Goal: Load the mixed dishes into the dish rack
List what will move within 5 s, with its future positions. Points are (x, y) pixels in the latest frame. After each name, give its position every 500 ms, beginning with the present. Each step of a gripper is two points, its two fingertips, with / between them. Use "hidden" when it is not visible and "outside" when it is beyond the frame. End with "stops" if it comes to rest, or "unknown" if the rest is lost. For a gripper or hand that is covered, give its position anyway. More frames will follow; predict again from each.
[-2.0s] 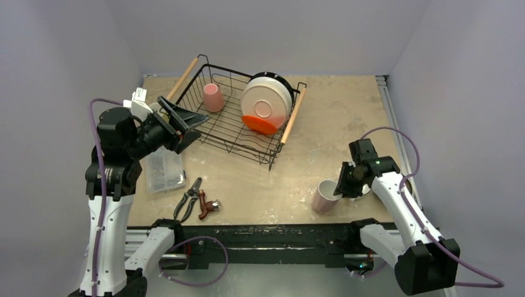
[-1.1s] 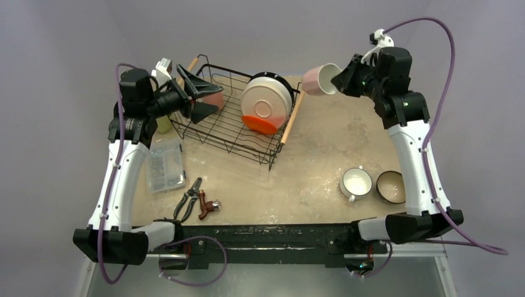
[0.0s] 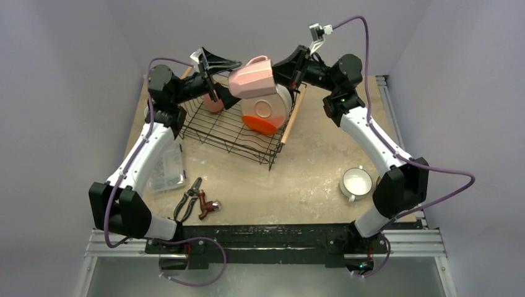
pink faceted mug with handle: (252, 79) (252, 78) (250, 76) (248, 75) (246, 75) (241, 82) (224, 92) (209, 102) (207, 108) (205, 114) (203, 117)
robot's left gripper: (249, 91)/(241, 64) (250, 89)/(241, 63) (250, 88)/(242, 63) (250, 87)/(242, 62) (250, 83)/(242, 60) (243, 89)/(236, 68) (209, 89)/(222, 73) (194, 105)/(213, 94) (193, 105)/(212, 97) (192, 115)/(209, 106) (193, 116)/(210, 107)
robot's right gripper: (260, 73)/(261, 72) (260, 72)/(260, 71) (258, 71)/(258, 70) (256, 70)/(256, 69) (255, 68)/(255, 67) (257, 82)/(268, 77) (306, 85)/(328, 85) (313, 105)/(337, 105) stops

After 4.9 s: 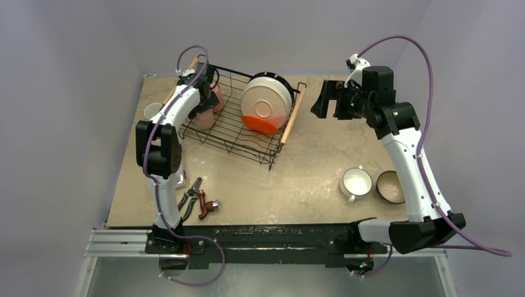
white two-handled soup cup: (356, 183) (356, 183) (356, 183) (356, 183) (356, 183) (356, 183) (356, 183) (353, 176) (350, 122) (332, 57) (269, 72)
robot's left gripper: (193, 117)/(209, 108) (193, 117)/(209, 108) (188, 113)/(209, 102) (180, 120)/(204, 106) (195, 122)/(218, 114) (197, 121)/(220, 114) (197, 122)/(220, 115) (198, 122)/(221, 115) (199, 123)/(222, 116) (204, 121)/(226, 115) (232, 111)/(245, 107)
robot's right gripper: (312, 109)/(337, 109) (310, 109)/(334, 109) (306, 104)/(329, 106) (316, 97)/(339, 105) (334, 134)/(354, 150) (331, 163)/(351, 176) (336, 166)/(351, 176) (339, 169)/(340, 170) (333, 116)/(335, 117) (327, 40)/(328, 42) (269, 57)/(268, 59)

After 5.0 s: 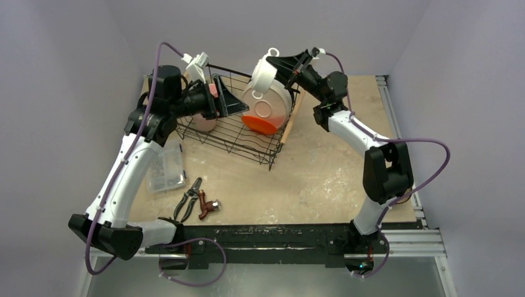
white two-handled soup cup: (264, 74) (273, 72) (278, 72) (279, 73) (281, 70) (287, 65) (283, 69) (274, 69) (261, 70) (248, 82) (234, 94)
robot's left gripper: (235, 109)/(247, 107) (251, 103)/(258, 105) (264, 102)/(271, 104) (265, 97)/(273, 99) (271, 92)/(276, 93) (277, 87)/(278, 88) (274, 90)/(275, 91) (268, 92)/(269, 93) (250, 92)/(251, 93) (225, 97)/(227, 98) (223, 109)/(225, 109)
robot's right gripper: (268, 58)/(267, 60) (281, 57)/(280, 59) (283, 62)/(281, 63) (284, 62)/(282, 63) (286, 59)/(285, 60) (293, 54)/(291, 55) (294, 56)/(286, 61) (293, 55)/(274, 70) (291, 55)/(278, 76) (325, 68)/(334, 84) (335, 80)/(345, 97)

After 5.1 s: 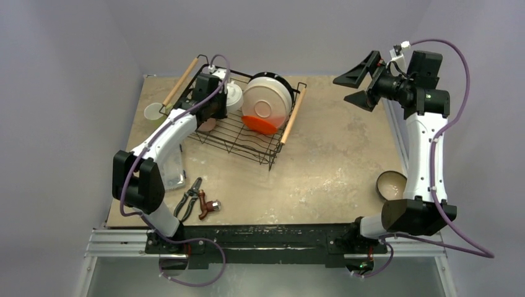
white two-handled soup cup: (231, 97) (229, 106) (227, 113) (226, 121) (225, 125) stops
robot's left gripper: (223, 111)/(225, 112) (222, 119)/(223, 120) (217, 130)/(219, 130) (217, 133)/(219, 133) (218, 136)/(219, 136) (215, 138)/(221, 139) (209, 129)/(221, 130) (186, 117)/(209, 114) (194, 115)/(207, 113) (196, 104)/(205, 103) (200, 100)/(209, 100)

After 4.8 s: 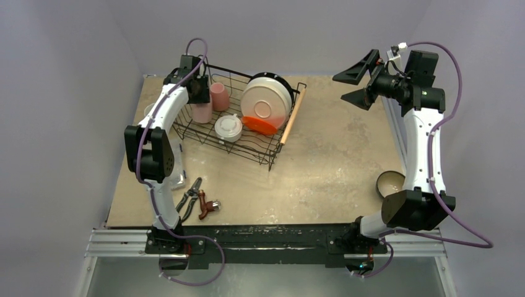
pink faceted mug with handle: (201, 110) (205, 105) (209, 101) (212, 101) (214, 102) (214, 102) (214, 102) (212, 101) (206, 93) (217, 78) (243, 84)
small salmon-pink cup: (220, 97) (225, 98) (230, 100) stops
robot's left gripper: (197, 102)/(206, 102) (202, 99)/(210, 99) (196, 109)/(207, 107) (195, 97)/(210, 89) (211, 106)/(217, 91) (207, 105)/(208, 94) (208, 100)/(208, 94) (208, 96)/(207, 94) (199, 88)/(199, 87) (210, 74)/(210, 73) (235, 82)/(236, 82)
robot's right gripper: (334, 77)/(342, 96) (334, 77)/(342, 96) (334, 78)/(341, 97) (333, 80)/(341, 99) (333, 80)/(341, 99) (333, 82)/(341, 100) (333, 82)/(341, 100) (333, 81)/(341, 100) (333, 82)/(341, 100) (330, 83)/(341, 100) (275, 87)/(285, 93)

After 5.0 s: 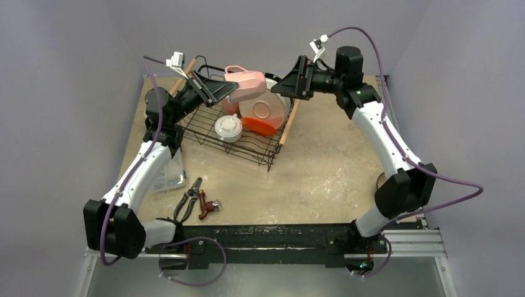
pink faceted mug with handle: (245, 84) (240, 84) (224, 134) hidden hidden hidden (239, 190) hidden hidden hidden (238, 93)
robot's left gripper: (236, 84)/(236, 83) (236, 82)/(236, 81) (226, 134)/(227, 135) (236, 184)/(237, 185) (244, 193)/(245, 195) (241, 181)/(251, 196) (151, 120)/(176, 134) (128, 124)/(152, 126) (143, 131)/(167, 133) (141, 114)/(167, 117) (130, 60)/(175, 66)
robot's right gripper: (272, 88)/(282, 93) (274, 74)/(288, 75) (290, 81)/(311, 81) (289, 94)/(311, 93) (292, 103)/(314, 101) (295, 112)/(318, 110) (247, 157)/(264, 136) (240, 205)/(238, 183) (239, 205)/(238, 194) (234, 201)/(234, 199) (235, 94)/(236, 93)

